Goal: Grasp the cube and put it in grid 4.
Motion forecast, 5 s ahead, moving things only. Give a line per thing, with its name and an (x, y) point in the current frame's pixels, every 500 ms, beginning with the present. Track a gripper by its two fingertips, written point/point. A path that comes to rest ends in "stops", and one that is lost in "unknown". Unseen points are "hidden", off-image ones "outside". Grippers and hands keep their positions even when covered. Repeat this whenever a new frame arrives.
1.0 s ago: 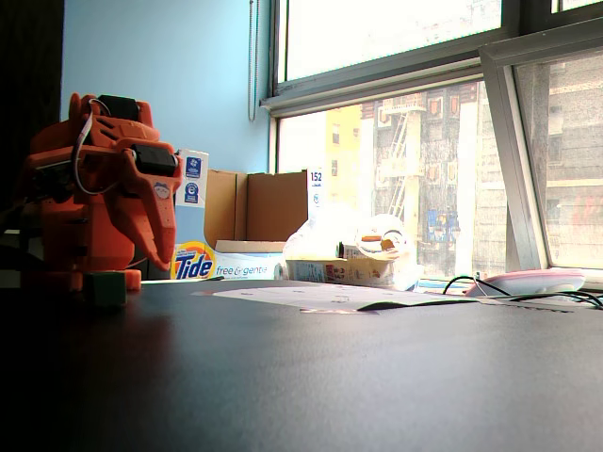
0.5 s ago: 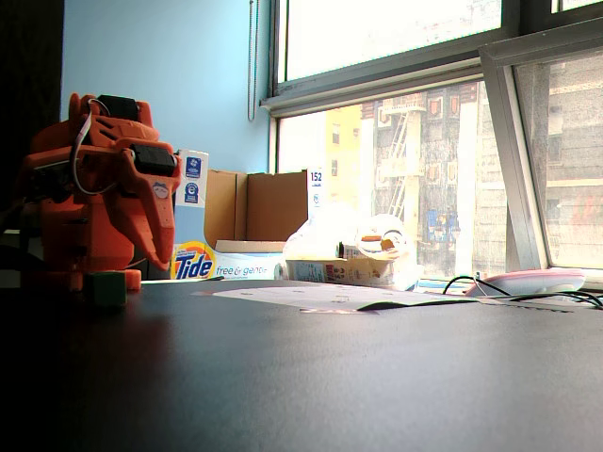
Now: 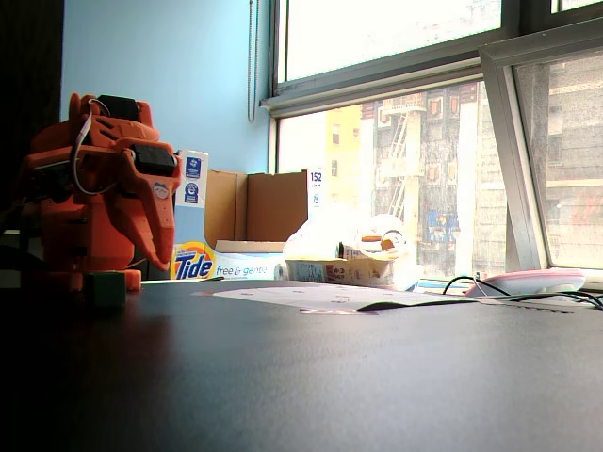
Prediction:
small green cube: (105, 290) (105, 290) (105, 290) (105, 290) (105, 290) (105, 290) (105, 290) (105, 290) (103, 289) (121, 269) (229, 176)
orange robot gripper: (164, 269)/(167, 263) (164, 269)/(167, 263) (167, 260)/(174, 249) (172, 244)/(187, 226) (171, 234)/(192, 214) (142, 243)/(162, 237) (121, 256)/(144, 249) (101, 275)/(121, 273) (93, 286)/(108, 291) (111, 273)/(121, 279) (216, 188)/(240, 180)

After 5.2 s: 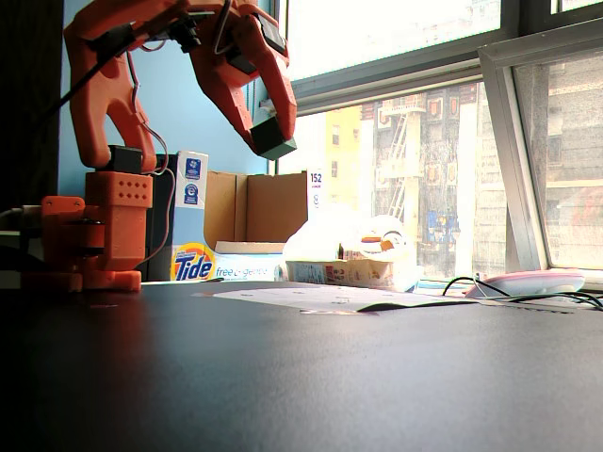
small green cube: (272, 138) (354, 182) (366, 220) (377, 259) (384, 282) stops
orange robot gripper: (258, 153)/(287, 140) (342, 195)/(371, 186) (353, 230)/(383, 223) (364, 265)/(394, 261) (367, 249)/(394, 245) (357, 156)/(376, 147) (278, 135)/(288, 126) (202, 224)/(205, 217) (180, 270)/(183, 263) (175, 266)/(178, 259) (175, 266)/(178, 259)

